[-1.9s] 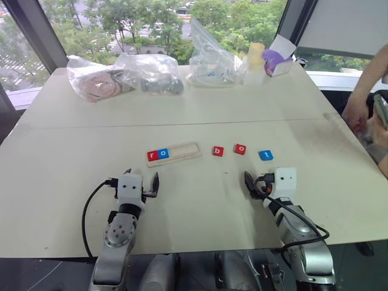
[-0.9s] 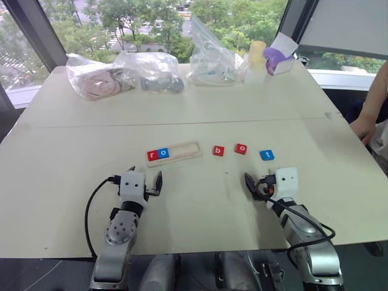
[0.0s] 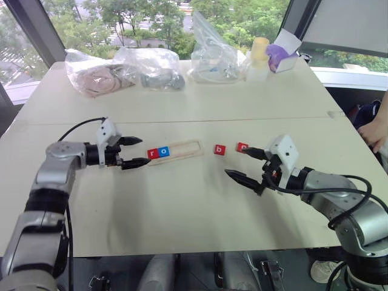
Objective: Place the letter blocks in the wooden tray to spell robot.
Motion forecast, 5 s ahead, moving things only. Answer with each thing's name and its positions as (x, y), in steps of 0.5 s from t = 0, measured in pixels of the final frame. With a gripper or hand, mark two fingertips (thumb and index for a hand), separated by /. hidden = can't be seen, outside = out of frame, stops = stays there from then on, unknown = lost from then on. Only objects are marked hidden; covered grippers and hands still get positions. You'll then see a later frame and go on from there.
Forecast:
wooden tray: (175, 152) (173, 152) (174, 152) (176, 152) (195, 167) (207, 184) (207, 188) (203, 186) stops
red letter r block: (153, 154) (152, 154) (153, 154) (154, 155) (172, 167) (183, 182) (183, 184) (180, 180) stops
blue letter o block: (164, 152) (162, 152) (164, 152) (165, 152) (183, 166) (195, 182) (195, 185) (192, 182) stops
red letter b block: (219, 150) (218, 149) (219, 149) (219, 149) (219, 149) (219, 149) (217, 149) (213, 148) stops
red letter o block: (242, 147) (241, 147) (241, 147) (241, 147) (242, 147) (241, 147) (239, 147) (236, 146) hidden hidden (233, 145)
blue letter t block: hidden (266, 153) (266, 153) (267, 153) (267, 153) hidden hidden (261, 151) stops
left gripper: (143, 141)/(152, 160) (154, 145)/(158, 165) (153, 146)/(158, 165) (153, 148)/(159, 165) (171, 159)/(173, 179) (183, 173)/(183, 195) (179, 174)/(182, 197) (168, 170)/(175, 193) (174, 141)/(186, 163) (184, 124)/(199, 149) (173, 135)/(189, 161)
right gripper: (224, 170)/(241, 150) (221, 176)/(238, 155) (221, 177)/(239, 155) (222, 178)/(240, 156) (223, 176)/(240, 154) (222, 174)/(240, 152) (216, 168)/(235, 148) (207, 158)/(227, 142) (204, 155)/(216, 141) (201, 152)/(213, 139) (197, 147)/(215, 140)

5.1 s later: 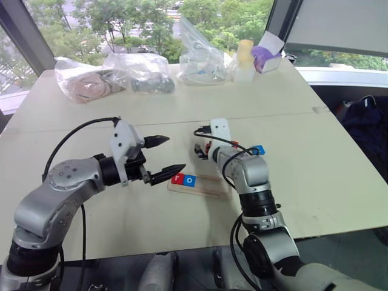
red letter b block: (210, 147) (209, 147) (213, 152) (236, 177) (247, 188) (249, 190) (248, 188) (242, 185) (211, 185) (209, 182) (211, 182)
red letter o block: (233, 145) (231, 145) (230, 146) (233, 146) (236, 146) (239, 147) (239, 146) (237, 146) (241, 146) stops
blue letter t block: (258, 150) (256, 150) (255, 151) (259, 151) (262, 152) (265, 153) (265, 152) (263, 151) (267, 152) stops
left gripper: (170, 138)/(186, 164) (170, 139)/(187, 165) (172, 144)/(188, 171) (180, 164)/(194, 194) (184, 172)/(197, 203) (186, 166)/(200, 196) (186, 161)/(202, 191) (181, 165)/(195, 193) (165, 171)/(176, 199) (163, 171)/(173, 199) (167, 170)/(177, 197)
right gripper: (196, 146)/(216, 141) (199, 148)/(215, 143) (206, 155)/(218, 149) (230, 180)/(240, 171) (237, 193)/(252, 179) (247, 199)/(255, 174) (248, 200)/(248, 175) (243, 194)/(244, 178) (212, 192)/(215, 178) (208, 189)/(212, 175) (211, 188)/(214, 175)

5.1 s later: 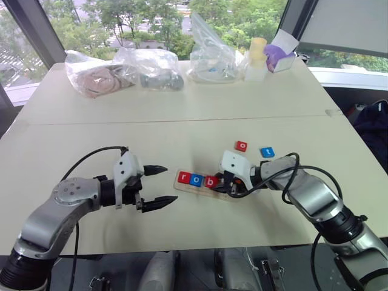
red letter b block: (211, 182) (210, 183) (210, 183) (209, 183) (206, 182) (204, 182) (203, 182) (206, 183) stops
red letter o block: (241, 146) (241, 146) (241, 146) (240, 146) (237, 145) (234, 144) (237, 152) (261, 185) (263, 188) stops
blue letter t block: (267, 152) (267, 152) (267, 152) (266, 152) hidden hidden (260, 149) (264, 151) stops
left gripper: (168, 169)/(178, 197) (168, 167)/(179, 194) (169, 165)/(181, 192) (173, 165)/(184, 192) (178, 163)/(189, 191) (179, 162)/(190, 189) (179, 163)/(190, 190) (178, 170)/(185, 199) (175, 172)/(180, 201) (172, 171)/(178, 201) (169, 170)/(176, 200)
right gripper: (211, 189)/(214, 175) (209, 191)/(214, 173) (213, 183)/(222, 160) (236, 141)/(256, 128) (228, 147)/(244, 138) (225, 145)/(241, 140) (230, 155)/(243, 149) (255, 191)/(266, 178) (258, 192)/(273, 173) (261, 196)/(269, 176) (262, 196)/(266, 179)
human hand: outside outside outside outside outside outside outside (325, 78)/(322, 79) (305, 66)/(302, 62) (327, 73)/(324, 68) (356, 83)/(352, 79)

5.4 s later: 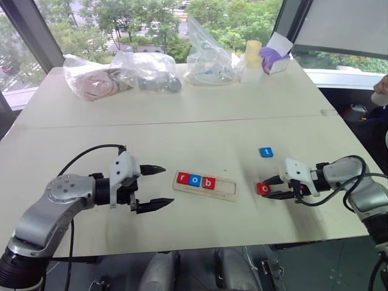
red letter o block: (263, 189) (223, 180) (221, 184) (225, 187) (224, 186) (224, 186) (224, 186) (218, 185) stops
left gripper: (166, 170)/(175, 199) (166, 169)/(175, 198) (166, 169)/(175, 198) (170, 169)/(178, 198) (170, 168)/(179, 197) (171, 167)/(180, 196) (171, 167)/(181, 196) (172, 167)/(181, 196) (174, 167)/(183, 196) (177, 167)/(186, 196) (180, 167)/(189, 196)
right gripper: (263, 196)/(263, 182) (222, 189)/(224, 174) (221, 192)/(222, 177) (224, 194)/(226, 179) (222, 197)/(225, 175) (232, 185)/(237, 160) (230, 187)/(235, 162) (223, 187)/(228, 162) (234, 179)/(240, 157) (248, 167)/(256, 151) (263, 155)/(272, 145)
human hand: (378, 92)/(374, 88) (383, 100)/(380, 96) outside outside outside outside outside outside outside outside outside

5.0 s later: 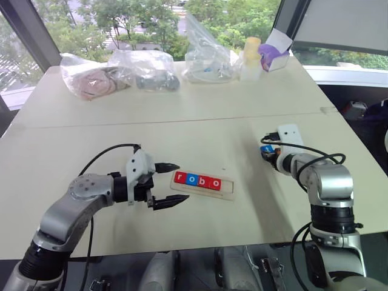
blue letter t block: (267, 150) (268, 170) (266, 187) (261, 189) (252, 186) (236, 183) (229, 187) (230, 187) (229, 187) stops
right gripper: (263, 155)/(272, 145) (268, 176)/(278, 161) (270, 195)/(281, 173) (266, 196)/(271, 175) (254, 194)/(257, 177) (237, 190)/(238, 176) (230, 194)/(232, 179) (230, 193)/(232, 179) (233, 190)/(236, 164) (236, 186)/(241, 162) (233, 186)/(239, 161)

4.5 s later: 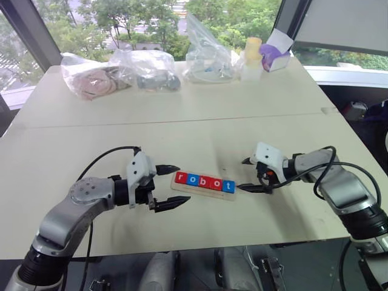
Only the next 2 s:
left gripper: (180, 169)/(191, 197) (180, 169)/(191, 197) (180, 169)/(191, 197) (178, 168)/(189, 197) (169, 167)/(180, 195)
right gripper: (236, 186)/(241, 162) (233, 186)/(239, 161) (232, 186)/(237, 162) (234, 190)/(238, 165) (248, 200)/(249, 172)

